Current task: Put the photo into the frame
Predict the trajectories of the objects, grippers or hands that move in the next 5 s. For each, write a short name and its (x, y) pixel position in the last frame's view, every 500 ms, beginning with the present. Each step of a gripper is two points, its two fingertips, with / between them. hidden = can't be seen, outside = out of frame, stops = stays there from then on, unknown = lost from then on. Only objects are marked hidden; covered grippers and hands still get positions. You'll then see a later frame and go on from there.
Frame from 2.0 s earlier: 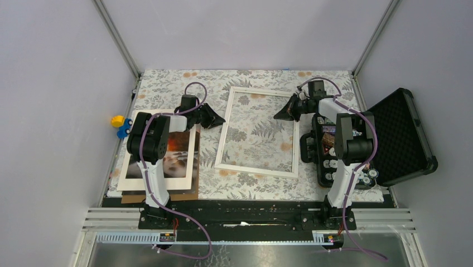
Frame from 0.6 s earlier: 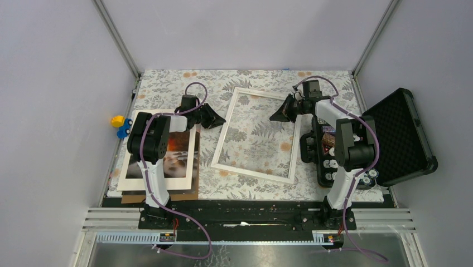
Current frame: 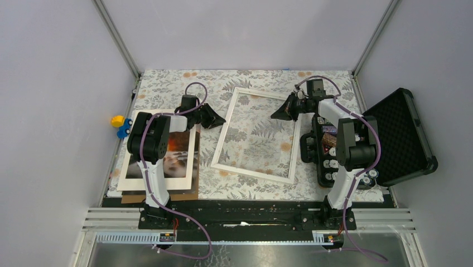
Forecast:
white picture frame: (261, 134) (261, 134) (261, 134) (261, 134) (261, 134) (261, 134) (261, 134) (261, 134) (262, 132) (263, 127) (265, 114)
clear glazing sheet: (257, 131) (258, 132) (258, 133) (258, 133) (260, 134) (261, 134) (261, 134) (261, 134) (262, 132) (263, 127) (265, 114)
robot's left gripper: (224, 122)/(226, 121) (224, 122)/(226, 121) (224, 122)/(225, 121) (224, 122)/(225, 121) (223, 123)/(225, 121) (220, 125)/(225, 121) (209, 119)/(223, 111) (217, 167)/(234, 156) (230, 181)/(248, 171) (223, 155)/(239, 144) (217, 116)/(233, 106)
robot's right gripper: (271, 117)/(271, 117) (272, 119)/(272, 119) (272, 121)/(272, 121) (272, 121)/(272, 121) (272, 121)/(280, 127) (277, 122)/(287, 128) (291, 118)/(307, 122) (284, 84)/(299, 88) (278, 92)/(293, 94) (285, 93)/(299, 97) (291, 104)/(303, 112)

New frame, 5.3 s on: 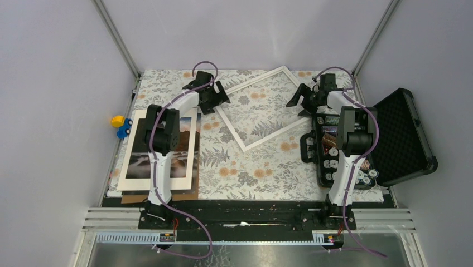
white picture frame: (266, 107) (266, 107) (266, 107) (266, 107) (258, 109) (247, 112) (237, 114) (239, 121) stops
clear glazing sheet: (266, 107) (266, 107) (266, 107) (266, 107) (258, 109) (247, 112) (237, 114) (239, 121) stops
robot's left gripper: (214, 111)/(229, 102) (214, 113)/(228, 106) (226, 132)/(242, 124) (229, 131)/(242, 121) (220, 124)/(234, 114) (204, 116)/(217, 105) (189, 119)/(204, 109) (190, 127)/(205, 118) (191, 130)/(206, 122) stops
robot's right gripper: (287, 106)/(298, 114) (292, 100)/(305, 108) (312, 86)/(325, 93) (306, 96)/(316, 103) (300, 97)/(309, 105) (287, 104)/(296, 112) (276, 123)/(285, 130) (276, 132)/(288, 139) (276, 123)/(288, 129) (273, 132)/(281, 139) (272, 127)/(273, 128)

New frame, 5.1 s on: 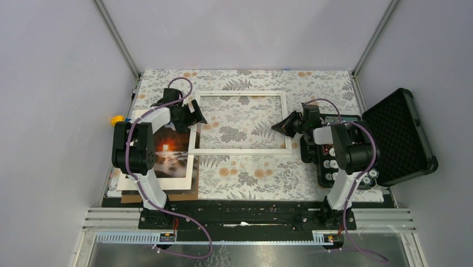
clear glazing sheet: (240, 122) (247, 120) (250, 120) (251, 120) (253, 118) (258, 116) (259, 114) (256, 110) (244, 105) (229, 102) (221, 101)
robot's left gripper: (191, 130)/(206, 122) (187, 127)/(202, 118) (189, 128)/(204, 119) (189, 128)/(204, 119) (192, 129)/(205, 120) (188, 117)/(202, 107) (212, 114)/(222, 104) (219, 117)/(230, 108) (192, 108)/(202, 97) (178, 116)/(188, 103) (176, 119)/(186, 105)
robot's right gripper: (273, 127)/(273, 127) (276, 118)/(276, 118) (285, 118)/(289, 122) (289, 122)/(289, 122) (290, 116)/(290, 116) (292, 105)/(292, 105) (293, 100)/(293, 100) (290, 96)/(290, 96) (261, 77)/(261, 77) (236, 75)/(236, 75) (225, 71)/(225, 71)

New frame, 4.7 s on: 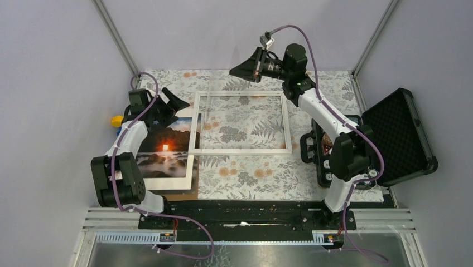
clear glazing sheet: (224, 101) (218, 102) (225, 110) (231, 115) (235, 118) (238, 120) stops
robot's left gripper: (177, 117)/(188, 104) (175, 119)/(186, 106) (178, 122)/(187, 109) (179, 128)/(190, 114) (185, 131)/(197, 118) (189, 126)/(199, 114) (192, 121)/(202, 109) (194, 117)/(204, 105) stops
robot's right gripper: (230, 72)/(230, 72) (224, 71)/(224, 71) (238, 91)/(238, 91) (259, 107)/(259, 107) (265, 112)/(265, 112) (266, 114)/(266, 114) (267, 114)/(267, 114) (267, 115)/(267, 115) (267, 109)/(267, 109) stops

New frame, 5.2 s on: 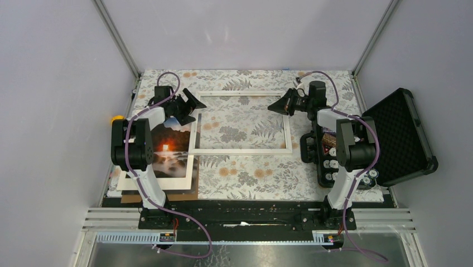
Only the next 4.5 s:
robot's left gripper: (195, 118)/(205, 106) (192, 117)/(204, 105) (190, 118)/(202, 106) stops
robot's right gripper: (269, 108)/(269, 108) (269, 111)/(269, 111) (271, 112)/(271, 112) (273, 113)/(273, 113) (274, 114)/(274, 114) (274, 114)/(274, 114) (273, 116)/(273, 116) (272, 116)/(272, 117) (272, 118)/(279, 123) (274, 119)/(289, 124)

